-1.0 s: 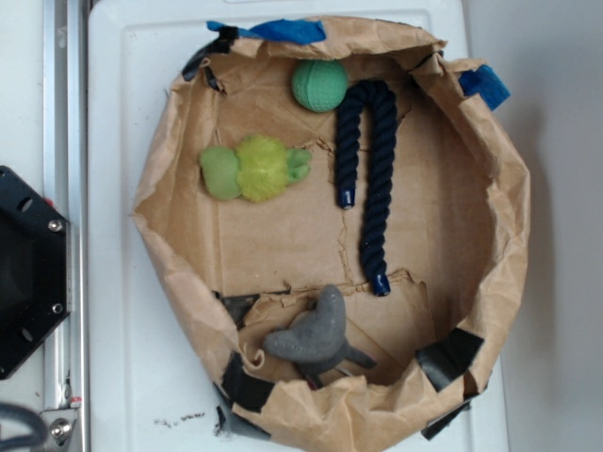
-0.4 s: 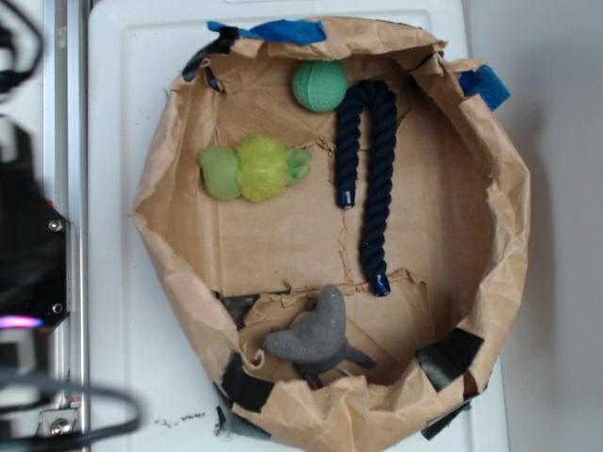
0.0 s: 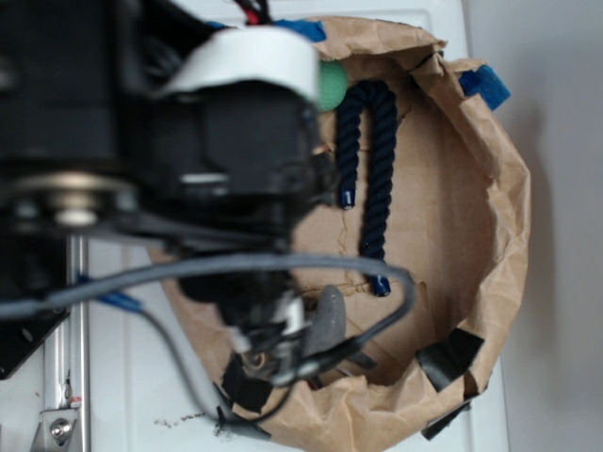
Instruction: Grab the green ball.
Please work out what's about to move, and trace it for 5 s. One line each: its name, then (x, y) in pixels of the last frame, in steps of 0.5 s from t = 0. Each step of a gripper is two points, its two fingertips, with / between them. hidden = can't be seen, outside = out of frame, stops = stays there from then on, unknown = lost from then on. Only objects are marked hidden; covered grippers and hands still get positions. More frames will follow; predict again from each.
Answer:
robot's right gripper: (228, 183)/(270, 300) (287, 174)/(372, 234) (254, 132)/(338, 172) (277, 101)/(361, 137) (309, 95)/(388, 133) (309, 97)/(388, 135) (294, 129)/(380, 158) (304, 150)/(393, 164) (307, 126)/(394, 132) (298, 118)/(383, 124) (282, 101)/(365, 103)

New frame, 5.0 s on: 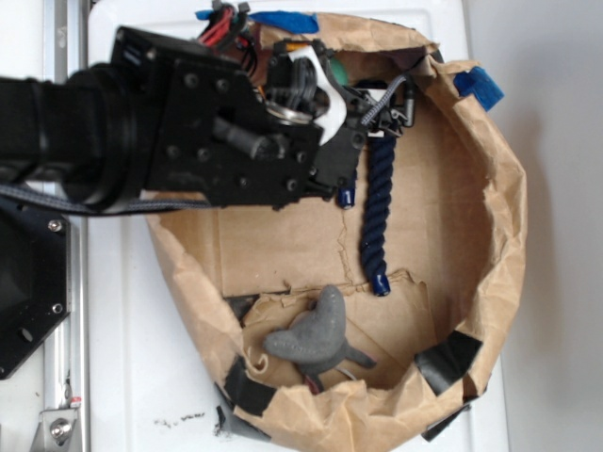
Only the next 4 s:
green ball: (320, 80) (322, 78) (330, 74) (332, 73) (330, 73) (327, 74) (327, 110) (318, 152) (299, 163)
robot's right gripper: (282, 101)/(365, 103) (274, 97)/(357, 98) (293, 83)/(371, 83) (295, 82)/(373, 82) (311, 83)/(367, 82) (317, 85)/(362, 85) (327, 116)/(368, 134) (317, 190)/(347, 236) (292, 146)/(325, 199)

